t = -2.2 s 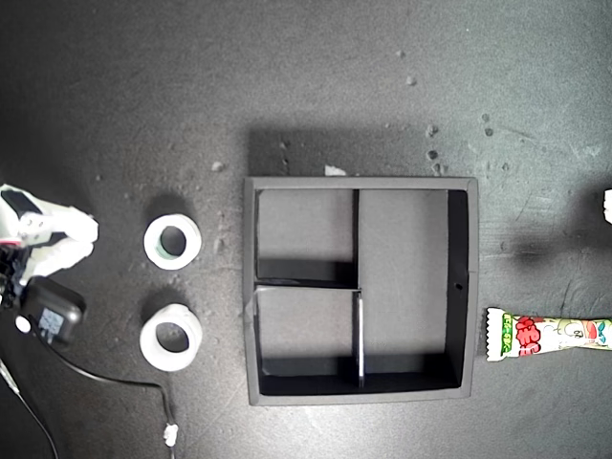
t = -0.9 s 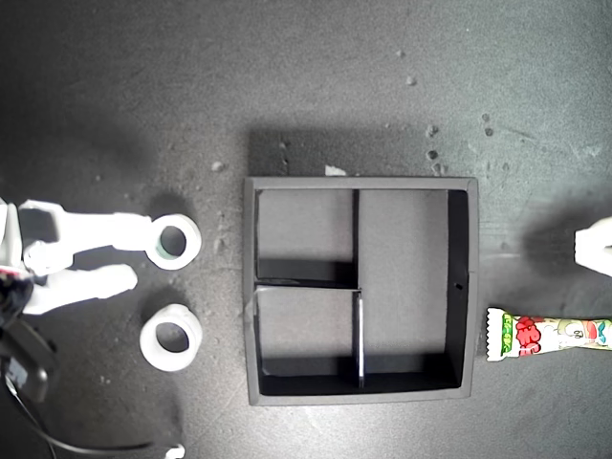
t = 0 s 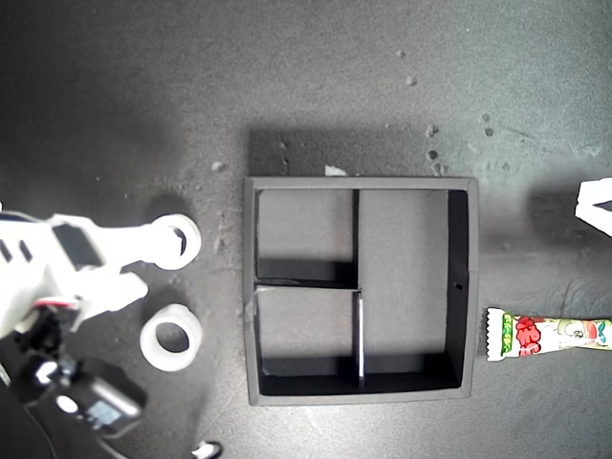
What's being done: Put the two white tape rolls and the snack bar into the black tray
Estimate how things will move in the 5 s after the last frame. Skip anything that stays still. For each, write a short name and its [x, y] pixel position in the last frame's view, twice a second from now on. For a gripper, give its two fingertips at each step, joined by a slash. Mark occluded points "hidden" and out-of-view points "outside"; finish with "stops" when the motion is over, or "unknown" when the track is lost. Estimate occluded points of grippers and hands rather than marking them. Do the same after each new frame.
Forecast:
white tape roll: [172, 241] [172, 241] [172, 241] [169, 240] [154, 236] [220, 278] [277, 319] [316, 351] [308, 355] stops
left gripper: [180, 247]/[146, 287] [184, 239]/[153, 281] [181, 245]/[153, 284] [176, 245]/[152, 279] [161, 238]/[150, 258] [225, 279]/[213, 301] [284, 321]/[272, 343] [330, 351]/[317, 377] [340, 331]/[328, 377] [296, 334]/[273, 382] [260, 358]/[230, 406]
right gripper: [577, 211]/[580, 192] [577, 218]/[580, 199] [577, 220]/[580, 201] [576, 217]/[582, 189] [576, 199]/[593, 123] [600, 216]/[608, 192] outside outside [594, 399]/[570, 310] [586, 377]/[559, 312] [590, 360]/[570, 298]

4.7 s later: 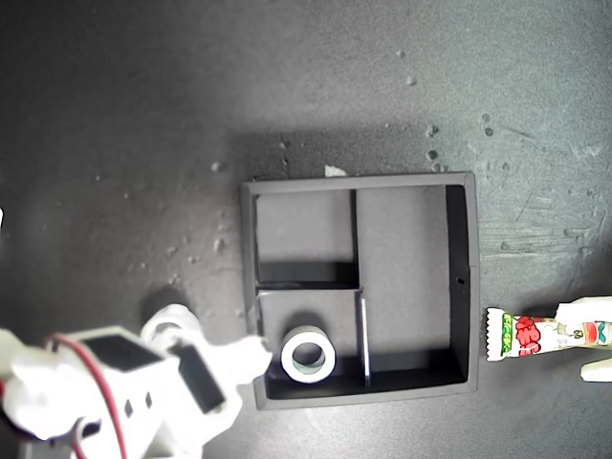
white tape roll: [171, 338] [171, 338] [171, 338] [171, 338] [171, 338] [171, 338] [158, 325] [155, 322] [155, 322] [157, 330] [246, 294]
colorful wrapped snack bar: [583, 334] [581, 330] [594, 327] [599, 274] [601, 254] [604, 297] [603, 311] [601, 310] [601, 319] [542, 308] [488, 279]
left gripper: [268, 352]/[236, 402] [254, 361]/[226, 409] [242, 360]/[221, 407] [181, 366]/[166, 415] [149, 370]/[147, 424] [177, 348]/[182, 399] [167, 330]/[178, 379] [159, 326]/[173, 376] [156, 314]/[176, 363] [156, 334]/[164, 357] [248, 292]/[240, 322]
right gripper: [583, 373]/[557, 313] [595, 352]/[580, 289] [593, 339]/[586, 316] [599, 295]/[603, 268] outside outside outside outside outside [555, 325]/[526, 303] [499, 291]/[476, 269]

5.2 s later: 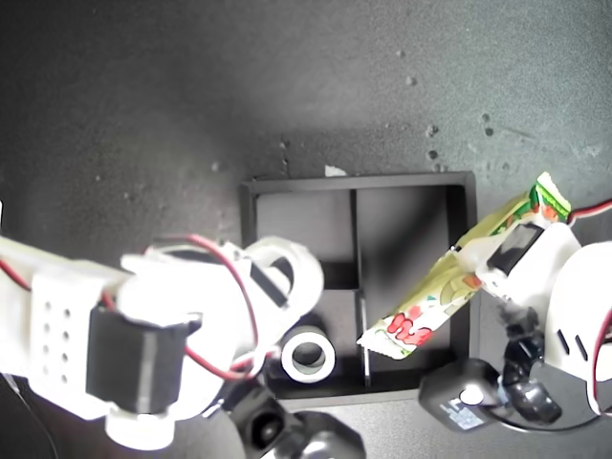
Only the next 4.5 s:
white tape roll: [281, 279] [288, 273] [292, 256] [305, 237] [323, 251] stops
colorful wrapped snack bar: [466, 268] [480, 271] [487, 296] [471, 297] [462, 274] [412, 270] stops
left gripper: [285, 275]/[271, 308] [290, 272]/[279, 300] [295, 258]/[289, 282] [307, 242]/[303, 264] [312, 236]/[317, 281] [166, 234]/[151, 266] [110, 265]/[102, 285] [109, 272]/[103, 289] [91, 257]/[85, 275] [91, 257]/[84, 274]
right gripper: [477, 277]/[456, 255] [491, 277]/[489, 251] [492, 311]/[477, 286] [474, 317]/[454, 292] [467, 292]/[447, 265] [430, 271]/[389, 237] outside [581, 225]/[581, 207] [599, 213]/[599, 197] [604, 222]/[602, 207]

